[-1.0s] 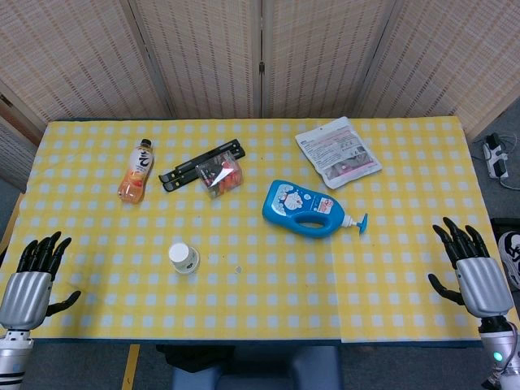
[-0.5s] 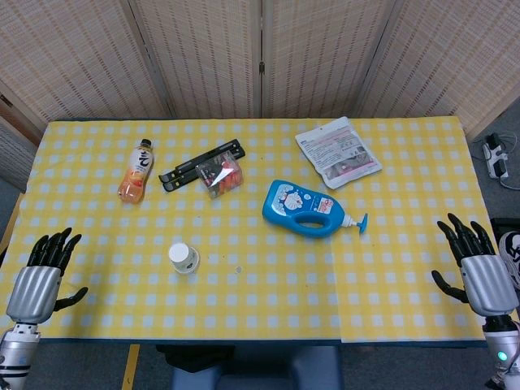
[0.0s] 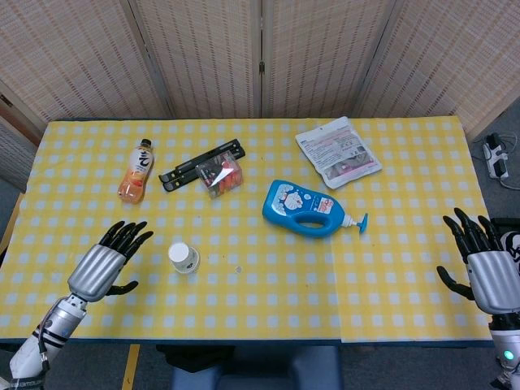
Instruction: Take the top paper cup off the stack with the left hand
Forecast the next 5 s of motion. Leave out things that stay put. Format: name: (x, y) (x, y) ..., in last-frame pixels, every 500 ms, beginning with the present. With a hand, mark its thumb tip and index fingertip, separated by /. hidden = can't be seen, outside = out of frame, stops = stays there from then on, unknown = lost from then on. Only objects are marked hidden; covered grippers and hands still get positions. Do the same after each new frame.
white paper cup: (184, 258) (184, 258) (184, 258) (184, 258) (184, 258) (184, 256) (168, 240) (151, 244) (154, 255) (159, 258) (159, 258)
left hand: (137, 283)/(153, 232) (168, 271)/(189, 236) (176, 268)/(196, 238) (175, 265)/(193, 241) (174, 262)/(189, 242) (173, 261)/(188, 241) (155, 249)/(169, 226) (140, 253)/(152, 231) (144, 262)/(156, 241) (149, 264)/(162, 241) (137, 256)/(148, 225)

